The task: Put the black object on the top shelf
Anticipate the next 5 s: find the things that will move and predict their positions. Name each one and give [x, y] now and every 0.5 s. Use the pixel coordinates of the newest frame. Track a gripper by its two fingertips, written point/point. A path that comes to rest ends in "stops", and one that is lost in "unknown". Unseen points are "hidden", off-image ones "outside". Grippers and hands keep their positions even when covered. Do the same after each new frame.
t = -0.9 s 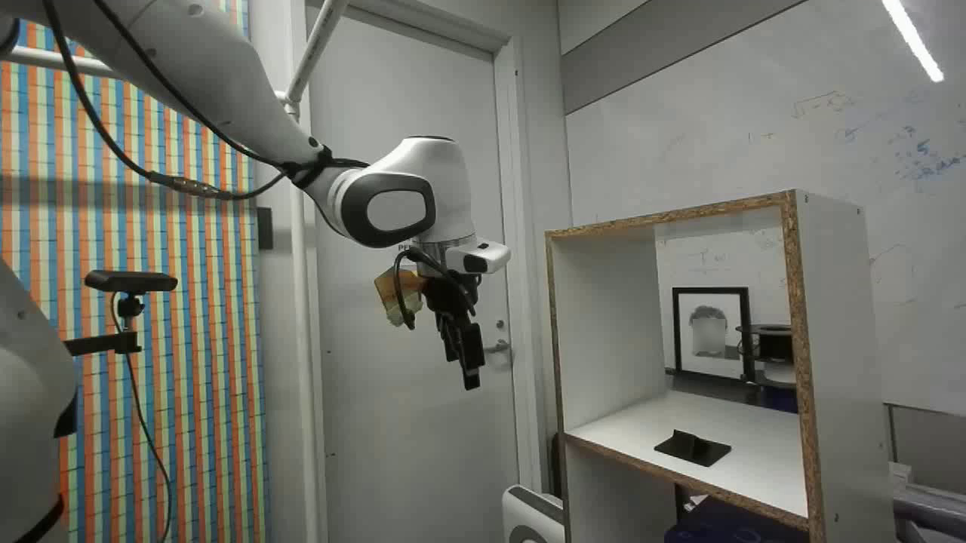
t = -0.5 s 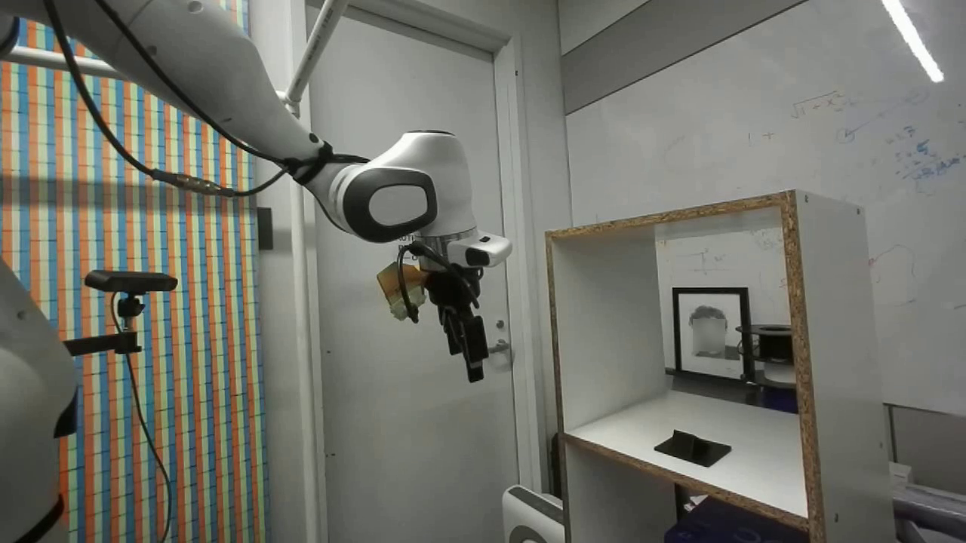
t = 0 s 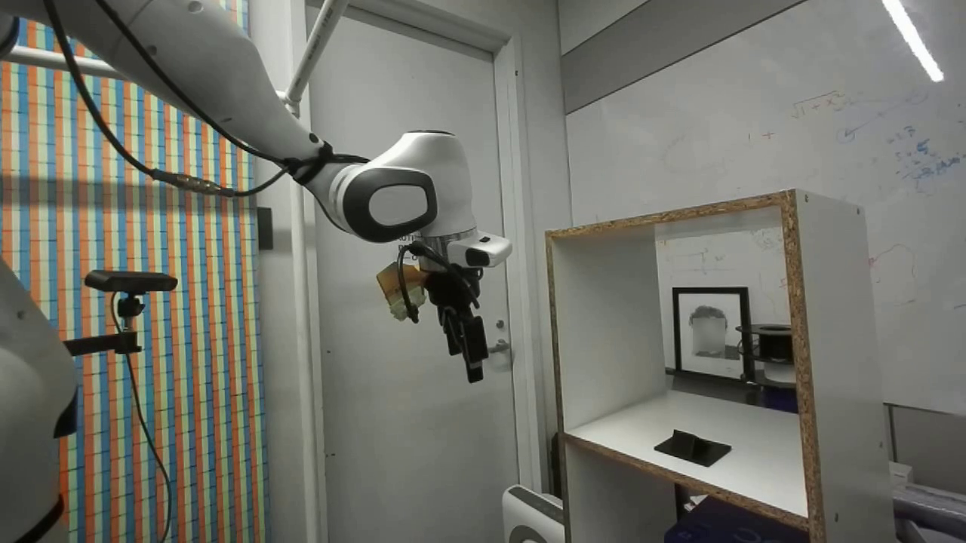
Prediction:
black phone stand: [693, 448] [693, 448] [693, 448] [693, 448] [693, 448] [693, 448] [693, 448] [693, 448] [688, 443] [672, 439] [601, 437]
gripper: [476, 380]/[457, 355] [455, 405]/[428, 378] [509, 428]/[473, 409] [565, 427]/[524, 409] [628, 435]/[576, 413] [685, 420]/[624, 402] [697, 432]/[635, 413] [700, 447]/[648, 429] [686, 453]/[665, 444] [672, 448]/[652, 440] [600, 448]/[583, 438]

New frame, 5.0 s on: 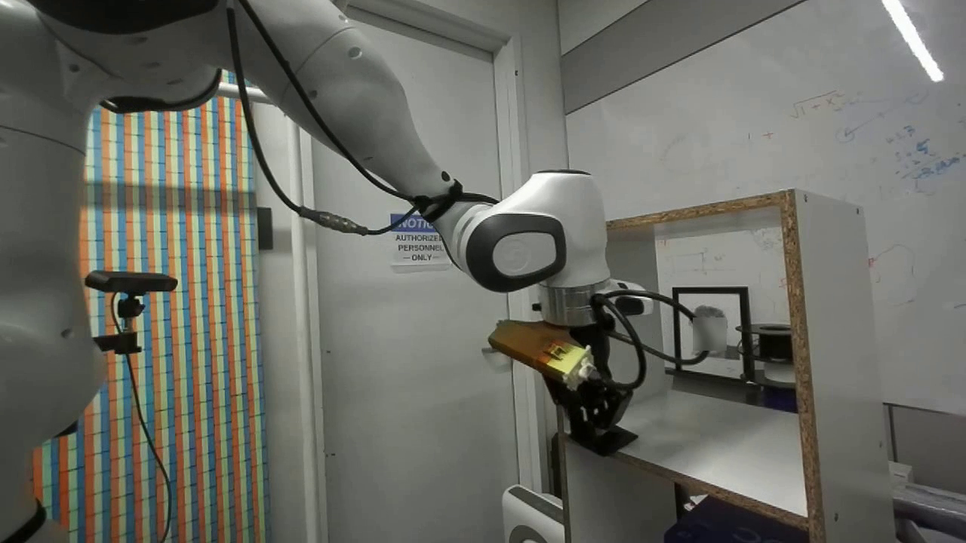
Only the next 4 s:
black phone stand: [601, 437] [554, 468] [563, 387] [587, 278] [613, 183] [661, 171] [685, 176] [687, 194] [688, 205]
gripper: [600, 448]/[583, 438] [541, 492]/[524, 481] [506, 405]/[492, 400] [533, 258]/[519, 261] [608, 193]/[592, 197] [665, 169]/[647, 172] [689, 192]/[656, 194] [648, 202]/[601, 205] [526, 237]/[487, 234]

